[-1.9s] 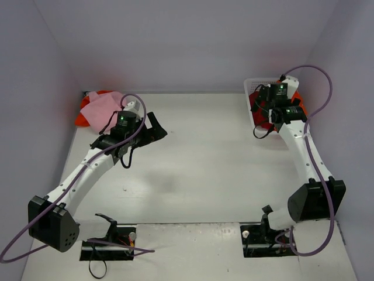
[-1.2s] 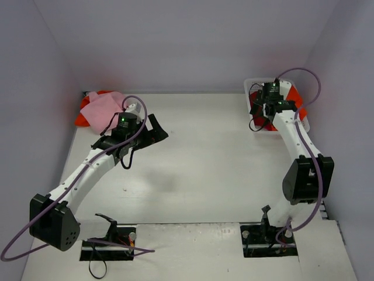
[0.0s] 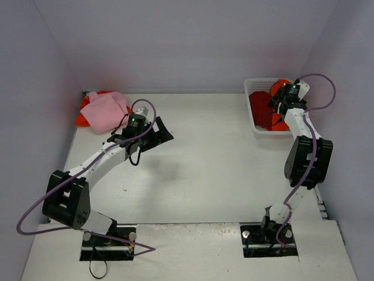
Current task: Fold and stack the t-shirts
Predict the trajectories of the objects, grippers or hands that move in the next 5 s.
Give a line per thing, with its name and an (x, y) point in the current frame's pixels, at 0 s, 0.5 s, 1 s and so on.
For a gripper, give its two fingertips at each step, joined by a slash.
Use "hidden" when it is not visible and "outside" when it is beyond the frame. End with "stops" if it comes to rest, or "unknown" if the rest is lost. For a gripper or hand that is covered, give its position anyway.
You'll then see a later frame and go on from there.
orange t-shirt: (288, 105) (288, 105) (288, 105) (287, 99) (278, 97) (254, 110) (229, 114) (207, 135) (197, 139) (196, 138) (207, 142)
robot's left gripper: (155, 144)/(172, 137) (156, 146)/(172, 139) (157, 146)/(173, 138) (156, 147)/(172, 139) (151, 138)/(167, 130) (147, 137)/(163, 129) (150, 132)/(166, 124) (162, 125)/(176, 118) (177, 126)/(190, 121) (178, 125)/(179, 125) (170, 127)/(172, 126)
robot's right gripper: (273, 106)/(287, 114) (276, 111)/(285, 116) (279, 120)/(280, 120) (283, 100)/(284, 101) (301, 57)/(302, 58) (275, 67)/(276, 67) (239, 76)/(239, 76) (214, 98)/(215, 99) (194, 104)/(195, 104) (192, 104)/(193, 105) (203, 111)/(204, 111)

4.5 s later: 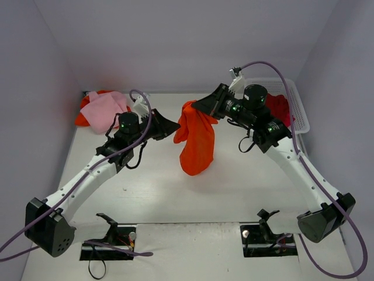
orange t-shirt: (196, 138) (207, 142) (207, 143) (195, 140) (202, 142) (203, 142) (198, 147) (187, 158) (179, 168) stops
robot's left gripper: (178, 125)/(179, 125) (170, 127)/(172, 126) (173, 132)/(186, 131) (181, 139)/(194, 139) (174, 138)/(189, 139) (184, 140)/(188, 140) (175, 133)/(176, 133) (158, 126)/(160, 126) (154, 119)/(156, 119) (174, 140)/(184, 140) (188, 154)/(198, 154)
robot's right gripper: (192, 104)/(193, 105) (203, 111)/(204, 111) (205, 108)/(206, 108) (202, 108)/(203, 108) (201, 107)/(202, 107) (200, 109)/(201, 109) (203, 117)/(204, 117) (204, 141)/(217, 143) (203, 161)/(220, 163) (204, 183)/(219, 184) (195, 192)/(211, 194)

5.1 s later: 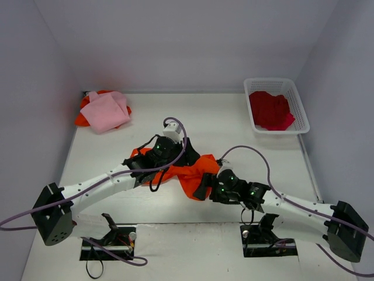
orange t-shirt: (178, 169) (178, 169) (178, 169) (178, 169) (178, 169) (178, 169) (178, 167) (179, 163) (183, 167) (187, 169) (194, 169)
robot's left gripper: (188, 154)/(198, 154) (183, 151)/(193, 151) (175, 153)/(185, 153) (169, 149)/(180, 149) (168, 148)/(179, 148) (166, 149)/(177, 149) (163, 148)/(174, 147) (160, 148)/(170, 147) (160, 157)/(174, 158) (157, 158)/(171, 159) (148, 154)/(162, 153)
robot's right gripper: (193, 195)/(209, 196) (193, 192)/(207, 193) (179, 186)/(195, 182) (189, 191)/(204, 187) (190, 199)/(203, 195) (187, 196)/(197, 193) (191, 194)/(193, 193) (198, 160)/(199, 159) (209, 156)/(211, 156) (217, 156)/(218, 155) (231, 150)/(233, 150)

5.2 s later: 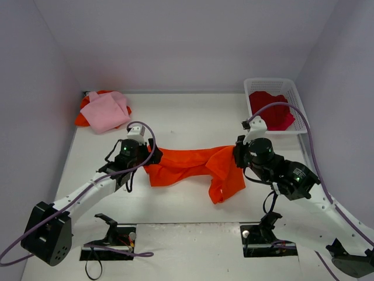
orange t-shirt: (198, 169) (198, 169) (198, 169) (198, 169) (198, 169) (198, 170) (192, 169) (183, 167) (176, 167) (175, 174) (175, 179)
robot's left gripper: (147, 153)/(161, 152) (151, 149)/(164, 151) (153, 154)/(165, 157) (150, 159)/(163, 161) (151, 156)/(164, 159) (157, 158)/(161, 159) (153, 154)/(154, 154) (136, 134)/(138, 134) (121, 139)/(123, 139) (98, 146)/(100, 146) (84, 163)/(85, 163)
robot's right gripper: (232, 149)/(234, 149) (231, 150)/(233, 149) (229, 149)/(230, 149) (229, 149)/(230, 149) (229, 150)/(231, 150) (230, 151)/(231, 151) (230, 153)/(231, 152) (229, 153)/(230, 152) (229, 146)/(231, 145) (240, 146)/(241, 146) (255, 151)/(256, 150)

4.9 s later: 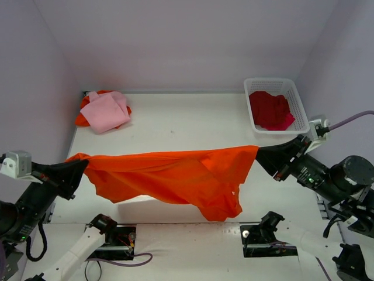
orange t-shirt: (174, 179) (180, 179) (187, 179) (191, 177) (193, 171) (195, 166) stops
robot's left gripper: (87, 157)/(89, 157) (90, 163)/(91, 163) (116, 149)/(118, 149) (132, 146)/(133, 146) (137, 138)/(139, 138) (139, 132)/(140, 132) (143, 128)/(145, 128) (147, 127)/(149, 127) (149, 122)/(151, 122) (150, 122)/(153, 122) (140, 117)/(158, 117)
robot's right gripper: (250, 148)/(251, 148) (257, 154)/(258, 153) (248, 143)/(249, 143) (242, 138)/(243, 138) (241, 132)/(243, 132) (253, 122)/(255, 123) (247, 125)/(248, 126) (242, 126)/(243, 126) (247, 123)/(248, 123) (243, 122)/(248, 122) (224, 113)/(246, 112)

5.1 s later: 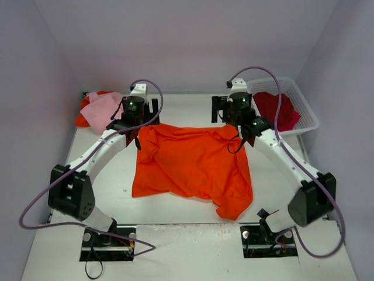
robot's left gripper: (139, 115)/(157, 115) (147, 126)/(165, 126) (147, 129)/(165, 128) (146, 129)/(164, 128) (145, 129)/(162, 128) (144, 129)/(162, 128) (141, 130)/(159, 129) (142, 133)/(160, 132) (142, 137)/(159, 136) stops
robot's right gripper: (215, 112)/(237, 110) (210, 141)/(229, 139) (214, 134)/(229, 133) (219, 136)/(231, 135) (225, 130)/(226, 130) (224, 111)/(225, 111) (221, 116)/(232, 115) (207, 119)/(224, 116) (222, 134)/(236, 133) (224, 135)/(234, 134) (228, 134)/(231, 134)

